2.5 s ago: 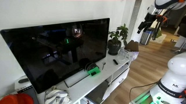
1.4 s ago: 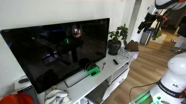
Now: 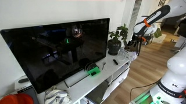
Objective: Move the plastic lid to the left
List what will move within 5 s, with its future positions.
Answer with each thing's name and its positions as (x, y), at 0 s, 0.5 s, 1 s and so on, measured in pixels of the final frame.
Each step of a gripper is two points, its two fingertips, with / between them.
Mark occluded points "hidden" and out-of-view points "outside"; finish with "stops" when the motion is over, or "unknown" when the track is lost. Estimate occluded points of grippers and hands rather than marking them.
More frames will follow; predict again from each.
translucent round plastic lid: (121, 60) (121, 60) (121, 60) (121, 60) (121, 60) (121, 60) (121, 60) (121, 60) (121, 60) (120, 59) (120, 56)
gripper: (134, 47)/(129, 49) (131, 49)/(126, 51) (130, 50)/(126, 51) (129, 51)/(125, 52) (126, 54)/(121, 55) (124, 56)/(119, 57) (122, 57)/(117, 58) (121, 58)/(117, 59) (119, 59)/(118, 59) (118, 58)/(118, 58) (119, 56)/(118, 56)

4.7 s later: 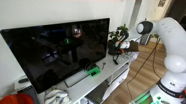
translucent round plastic lid: (120, 58) (120, 55) (120, 55) (120, 56) (118, 57) (110, 61) (103, 67) (99, 72) (98, 74) (92, 85) (84, 89)
gripper: (118, 57)/(118, 57) (119, 56)/(119, 56) (121, 57)/(121, 58) (123, 58)/(122, 58) (120, 58)/(119, 59) (113, 62)/(113, 62) (107, 68)/(107, 69) (103, 74)/(104, 75) (103, 75)/(104, 75) (97, 86)/(98, 87) (88, 90)/(89, 90)

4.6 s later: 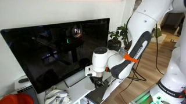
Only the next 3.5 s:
translucent round plastic lid: (90, 86) (83, 90) (80, 89) (79, 88) (78, 88) stops
gripper: (96, 87)/(96, 87) (87, 91)/(87, 91) (85, 92)/(85, 92) (83, 88)/(83, 88) (82, 91)/(82, 91) (80, 91)/(81, 92) (78, 90)/(80, 92) (79, 82)/(82, 89)

